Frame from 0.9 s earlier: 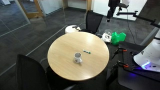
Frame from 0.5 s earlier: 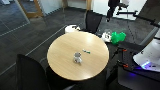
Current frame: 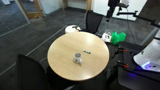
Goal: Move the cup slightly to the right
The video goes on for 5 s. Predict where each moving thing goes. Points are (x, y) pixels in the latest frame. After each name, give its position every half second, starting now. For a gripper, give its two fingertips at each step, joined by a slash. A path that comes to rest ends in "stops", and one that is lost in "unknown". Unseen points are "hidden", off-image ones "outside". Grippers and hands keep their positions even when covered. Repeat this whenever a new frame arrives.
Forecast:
gripper: (110, 17)/(107, 21) (101, 18)/(98, 22) (91, 27)/(89, 31) (86, 36)/(85, 40) (84, 43)/(83, 48) (82, 46)/(81, 51) (82, 47)/(81, 52) (82, 47)/(81, 52) (81, 47)/(80, 52) (80, 49)/(79, 54) (78, 50)/(77, 55)

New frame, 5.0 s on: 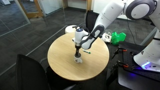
white mug: (78, 58) (77, 57) (75, 58) (76, 54) (77, 50) (79, 46) (80, 43) stops
gripper: (78, 50)/(77, 55) (76, 52)/(76, 54) (76, 53)/(76, 54) (77, 50)/(76, 50) (78, 46)/(78, 46) (80, 42)/(80, 43) (82, 40)/(82, 41) (83, 39)/(82, 40) (82, 36)/(80, 38) (83, 34)/(79, 37) (87, 36)/(83, 40)

